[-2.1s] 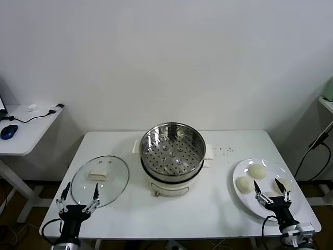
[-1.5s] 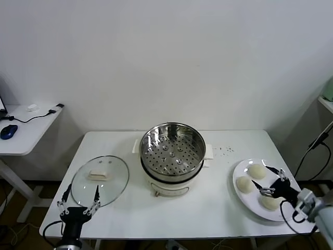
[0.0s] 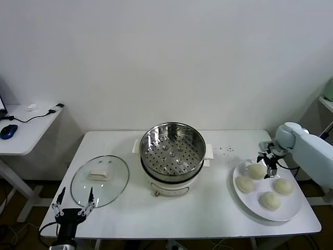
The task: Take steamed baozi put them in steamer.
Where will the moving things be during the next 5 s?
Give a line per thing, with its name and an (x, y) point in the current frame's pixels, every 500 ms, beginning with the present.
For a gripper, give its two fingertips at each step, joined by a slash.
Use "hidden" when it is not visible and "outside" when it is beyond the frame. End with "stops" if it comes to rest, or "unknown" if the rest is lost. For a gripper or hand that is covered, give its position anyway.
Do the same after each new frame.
white baozi: (257, 171) (257, 171) (256, 168) (244, 156) (210, 130) (190, 122) (184, 130) (177, 138) (174, 142) stops
robot's left gripper: (63, 187)/(90, 187) (63, 188)/(90, 188) (63, 190)/(90, 190) (65, 191)/(91, 192) (64, 193)/(91, 193) (64, 191)/(90, 190) (62, 193)/(89, 193) (62, 196)/(89, 195) (61, 195)/(88, 194) (63, 196)/(90, 196) (62, 199)/(89, 199)
robot's right gripper: (260, 164)/(266, 181) (257, 165)/(263, 180) (257, 166)/(262, 178) (244, 143)/(253, 154) (201, 115)/(215, 121) (173, 132)/(187, 133) (169, 142)/(183, 142) (166, 141)/(184, 141) (177, 123)/(195, 129) (220, 125)/(228, 143) (243, 163)/(249, 181)

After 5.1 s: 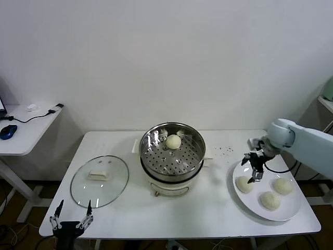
white baozi: (245, 184) (244, 184) (244, 182) (245, 175) (213, 142) (178, 121) (160, 141) (158, 151) (157, 154) stops
robot's left gripper: (62, 200)/(89, 200) (62, 202)/(88, 202) (61, 203)/(88, 202) (62, 202)/(89, 202) (67, 201)/(93, 201) (66, 199)/(93, 198) (65, 199)/(92, 199) (65, 200)/(92, 200) (65, 200)/(92, 199) (67, 198)/(93, 198) (69, 200)/(96, 201)
robot's right gripper: (244, 168)/(250, 186) (244, 177)/(249, 194) (244, 180)/(247, 192) (244, 168)/(247, 179) (218, 123)/(220, 134) (173, 120)/(175, 132) (161, 141)/(163, 152) (158, 148)/(161, 160) (159, 145)/(162, 161) (186, 132)/(191, 149) (236, 153)/(242, 172)

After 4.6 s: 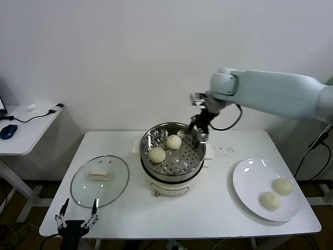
white baozi: (270, 201) (270, 201) (270, 201) (270, 201) (270, 201) (270, 199) (259, 177) (230, 147) (194, 143) (177, 161) (174, 168)
robot's left gripper: (67, 198)/(94, 199) (70, 200)/(96, 200) (70, 200)/(97, 201) (69, 202)/(96, 203) (69, 203)/(95, 204) (69, 204)/(95, 204) (69, 204)/(96, 204) (69, 205)/(95, 205) (71, 205)/(97, 205) (68, 206)/(94, 206) (68, 207)/(94, 207)
robot's right gripper: (197, 133)/(202, 151) (242, 160)/(249, 179) (266, 182)/(272, 201) (270, 190)/(277, 210) (270, 194)/(277, 211) (271, 194)/(276, 209) (262, 177)/(269, 190) (226, 136)/(239, 144) (185, 141)/(200, 143) (171, 162)/(185, 163) (167, 169)/(185, 169)

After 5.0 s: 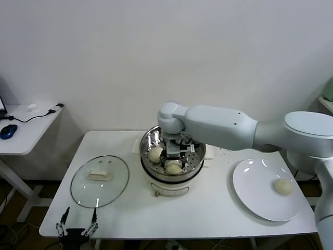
white baozi: (283, 186) (283, 186) (283, 186) (283, 186) (283, 186) (283, 186) (283, 185) (274, 174) (239, 141) (205, 128) (191, 140)
robot's left gripper: (68, 207)/(94, 207) (70, 207)/(96, 207) (72, 205)/(98, 205) (72, 206)/(98, 206) (73, 208)/(99, 208) (71, 208)/(97, 209) (71, 209)/(97, 209) (72, 209)/(97, 209) (76, 203)/(102, 204) (82, 199)/(107, 201) (81, 200)/(106, 202)
robot's right gripper: (167, 169)/(185, 169) (174, 150)/(195, 154) (219, 128)/(231, 144) (267, 153)/(274, 171) (283, 172)/(290, 191) (283, 178)/(290, 196) (283, 181)/(288, 194) (280, 175)/(283, 187) (243, 135)/(244, 146) (205, 122)/(207, 133) (191, 136)/(194, 146)

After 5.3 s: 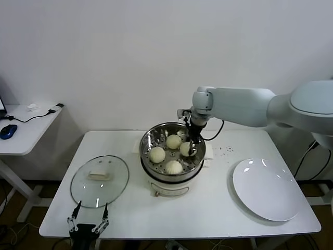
robot's left gripper: (80, 201)/(106, 202) (80, 201)/(106, 203) (79, 200)/(104, 202) (77, 199)/(103, 201) (74, 194)/(101, 196) (71, 187)/(94, 195) (82, 178)/(91, 191) (90, 168)/(94, 180) (94, 159)/(97, 171) (97, 159)/(100, 167) (97, 162)/(98, 164)
robot's right gripper: (189, 145)/(192, 155) (188, 146)/(191, 161) (191, 135)/(194, 151) (199, 124)/(198, 143) (205, 120)/(195, 137) (224, 126)/(208, 135) (252, 147)/(233, 151) (261, 158)/(242, 160) (263, 161)/(244, 163) (264, 165)/(244, 167) (264, 165)/(245, 168)

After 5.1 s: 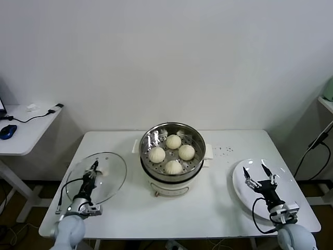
glass lid with white handle: (96, 179) (106, 168) (115, 158) (126, 149) (143, 149) (160, 148) (173, 148) stops
robot's left gripper: (96, 162)/(97, 163) (75, 154)/(76, 155) (84, 139)/(84, 141) (123, 127)/(123, 129) (163, 123)/(164, 125) (172, 127)/(172, 129) (174, 128)/(174, 130) (174, 130)/(174, 131) (173, 127)/(173, 134) (167, 124)/(168, 140) (138, 128)/(146, 143)
robot's right gripper: (264, 165)/(245, 168) (268, 162)/(248, 164) (265, 156)/(246, 159) (267, 156)/(248, 159) (270, 158)/(251, 161) (269, 158)/(250, 161) (269, 159)/(250, 161) (268, 159)/(249, 161) (269, 158)/(250, 161) stops

